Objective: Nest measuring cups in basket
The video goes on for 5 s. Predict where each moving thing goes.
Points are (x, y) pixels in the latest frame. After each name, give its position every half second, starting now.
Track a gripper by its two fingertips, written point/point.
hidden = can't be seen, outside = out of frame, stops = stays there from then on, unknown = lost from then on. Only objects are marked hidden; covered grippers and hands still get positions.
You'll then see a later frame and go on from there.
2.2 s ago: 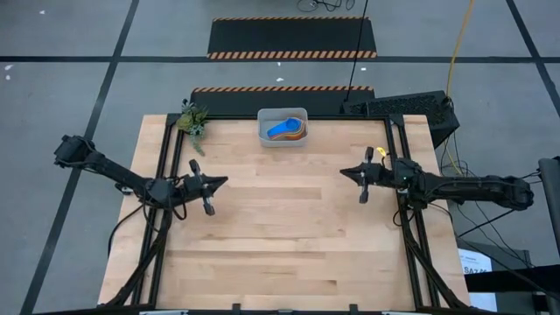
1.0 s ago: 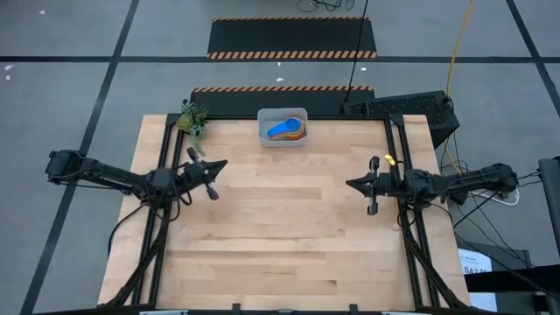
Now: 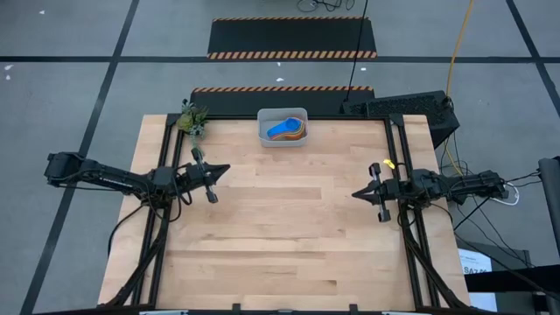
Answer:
robot's left gripper: (230, 166)/(231, 167) (231, 166)/(231, 167) (231, 166)/(231, 167) (234, 183)/(234, 184) (231, 184)/(231, 184) (217, 179)/(217, 179) (218, 179)/(218, 179) (222, 186)/(222, 187) stops

